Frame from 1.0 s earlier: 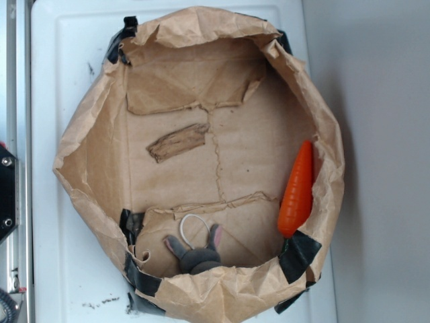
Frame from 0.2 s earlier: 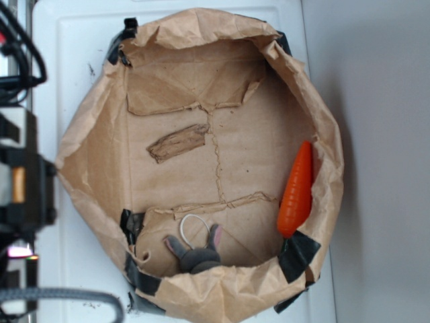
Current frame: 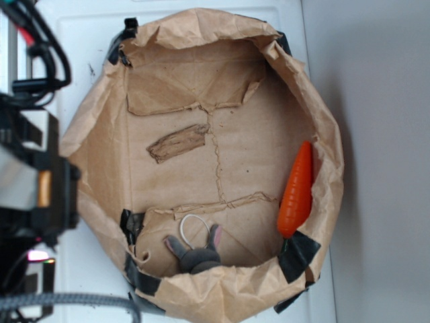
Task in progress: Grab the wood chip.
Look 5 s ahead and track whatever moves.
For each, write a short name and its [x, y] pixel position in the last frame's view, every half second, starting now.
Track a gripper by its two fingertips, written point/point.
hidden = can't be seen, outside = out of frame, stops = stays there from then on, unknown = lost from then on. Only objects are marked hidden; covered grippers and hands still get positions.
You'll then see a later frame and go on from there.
brown wood chip: [178, 143] [178, 143] hidden hidden [178, 143] [178, 134] [177, 130] [174, 130] [159, 128] stops
black robot gripper: outside [91, 283]/[91, 185] [193, 232]/[188, 148] [188, 215]/[183, 137] [196, 196]/[188, 126] [211, 178]/[202, 117] [224, 171]/[215, 116] [231, 169]/[220, 116] [212, 174]/[198, 114] [198, 171]/[188, 104] [177, 157]/[177, 98]

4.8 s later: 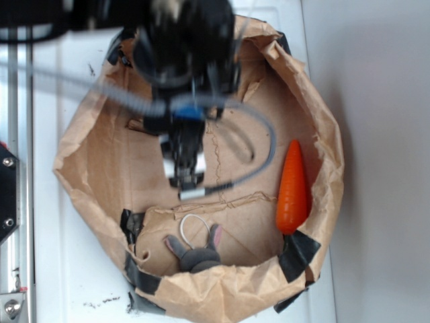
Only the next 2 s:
black robot gripper: [183, 165]/[180, 98] [170, 151]/[171, 99] [163, 161]/[159, 105] [172, 165]/[165, 110] [173, 160]/[166, 107]

